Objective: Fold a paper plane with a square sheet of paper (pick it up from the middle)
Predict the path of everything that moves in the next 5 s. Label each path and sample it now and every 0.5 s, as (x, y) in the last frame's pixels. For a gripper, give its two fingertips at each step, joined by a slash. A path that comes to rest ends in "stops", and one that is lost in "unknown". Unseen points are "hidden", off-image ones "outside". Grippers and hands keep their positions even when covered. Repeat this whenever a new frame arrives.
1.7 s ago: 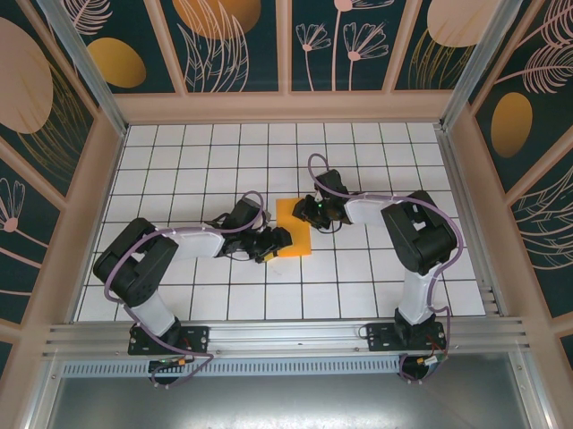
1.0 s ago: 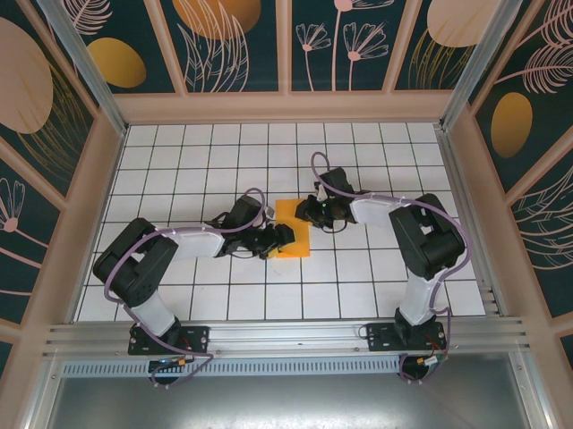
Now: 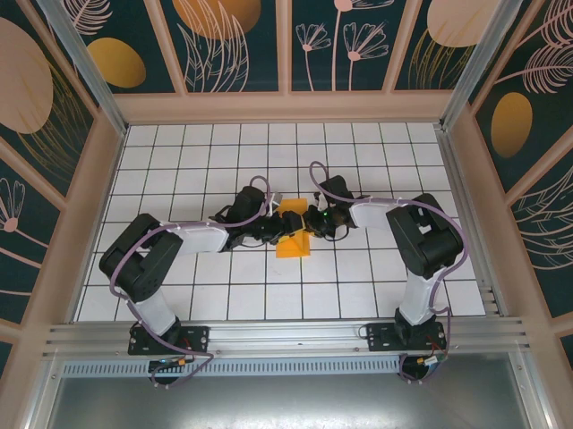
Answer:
robot's right gripper: (300, 229)/(304, 231) (312, 216)/(317, 219) (303, 224)/(310, 228) (301, 230)/(308, 233) (306, 230)/(306, 230) stops

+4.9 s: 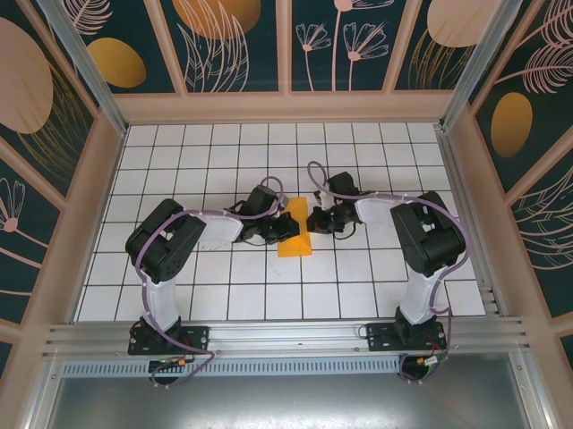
robot's right gripper: (308, 229)/(308, 229) (308, 229)/(308, 229) (308, 229)/(308, 229) (308, 229)/(308, 229) (307, 227)/(310, 228) (309, 228)/(309, 228) (301, 242)/(301, 242) (303, 247)/(303, 247) (304, 248)/(304, 248) (312, 253)/(312, 253) (305, 245)/(305, 245)

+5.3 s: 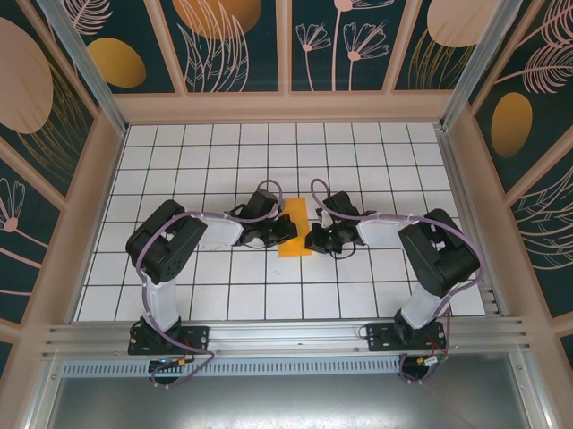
robot's left gripper: (296, 235)/(297, 234) (297, 230)/(298, 230) (300, 240)/(300, 240) (297, 240)/(297, 239) (277, 224)/(278, 224) (284, 219)/(285, 219) (287, 230)/(288, 230) (286, 230)/(287, 230) (286, 230)/(286, 230) (286, 229)/(287, 229) (272, 194)/(290, 187)
robot's right gripper: (306, 247)/(306, 247) (306, 247)/(306, 247) (306, 247)/(306, 247) (307, 248)/(307, 248) (307, 248)/(307, 248) (306, 247)/(306, 247) (305, 246)/(305, 246) (295, 236)/(295, 236) (300, 244)/(300, 244) (314, 249)/(314, 249) (312, 210)/(323, 216)

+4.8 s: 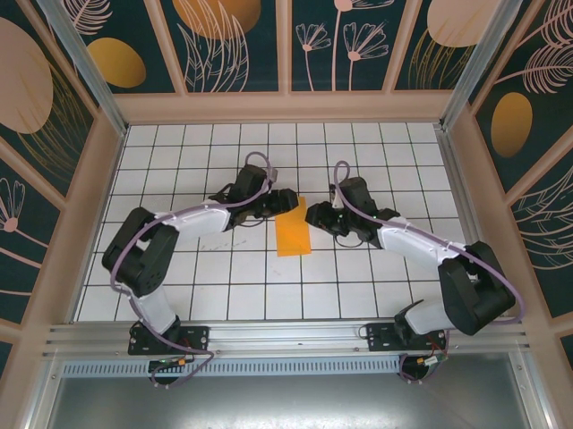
orange sheet of paper: (292, 227) (292, 227) (292, 227) (292, 227) (292, 227) (293, 227) (293, 225) (270, 212) (241, 195) (220, 185) (234, 202)
robot's left gripper: (283, 206)/(296, 202) (249, 208)/(273, 198) (250, 211)/(272, 200) (254, 216)/(276, 205) (263, 217)/(282, 206) (276, 222)/(288, 215) (286, 224)/(294, 219) (291, 223)/(293, 222) (268, 189)/(269, 189) (226, 185)/(227, 185) (243, 208)/(246, 209)
robot's right gripper: (307, 217)/(315, 221) (309, 215)/(320, 220) (302, 214)/(309, 216) (302, 220)/(307, 221) (304, 222)/(304, 222) (308, 221)/(308, 221) (307, 220)/(309, 221) (318, 198)/(331, 203) (335, 190)/(354, 198) (348, 197)/(367, 207) (353, 197)/(371, 208)

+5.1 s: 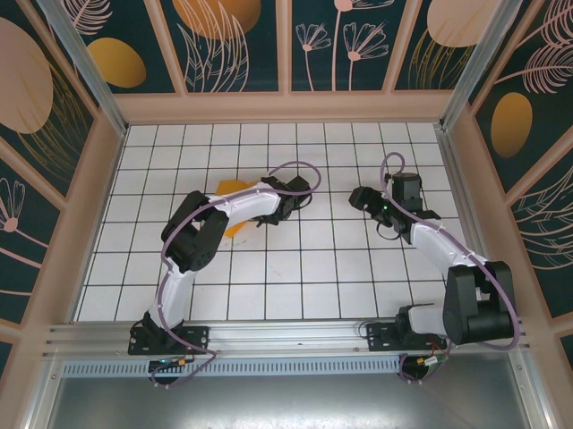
orange sheet of paper: (236, 206) (251, 208) (261, 214) (261, 214) (261, 214) (284, 223) (288, 224) stops
robot's left gripper: (249, 210)/(252, 211) (263, 213)/(274, 216) (281, 178)/(306, 177) (218, 198)/(244, 186) (203, 208)/(228, 194) (217, 203)/(238, 192) (245, 208)/(259, 201) (278, 215)/(283, 213) (278, 223)/(278, 223) stops
robot's right gripper: (353, 197)/(372, 208) (353, 198)/(371, 208) (347, 197)/(364, 208) (275, 201)/(283, 204) (242, 214)/(249, 215) (267, 231)/(275, 229) (288, 207)/(304, 211) (304, 215)/(322, 225) (303, 219)/(319, 229) (301, 233)/(312, 240) (298, 240)/(308, 245)

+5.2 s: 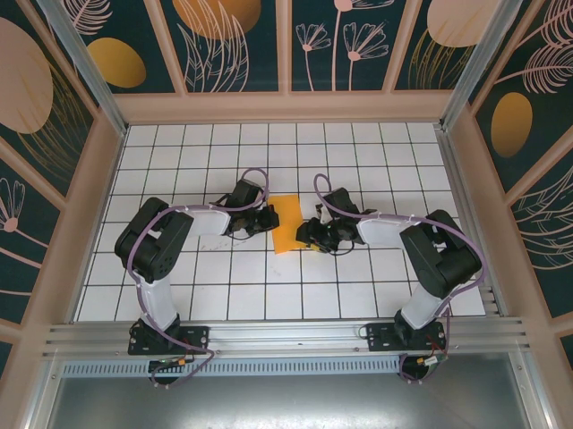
robot's left gripper: (276, 223)/(277, 223) (276, 223)/(277, 223) (276, 223)/(277, 223) (275, 223)/(276, 223) (277, 218)/(277, 218) (274, 221)/(275, 221) (276, 216)/(277, 216) (271, 211)/(272, 211) stops
robot's right gripper: (297, 240)/(307, 245) (293, 233)/(302, 238) (294, 229)/(301, 234) (300, 240)/(304, 242) (305, 244)/(305, 244) (302, 243)/(302, 243) (286, 227)/(286, 227) stops

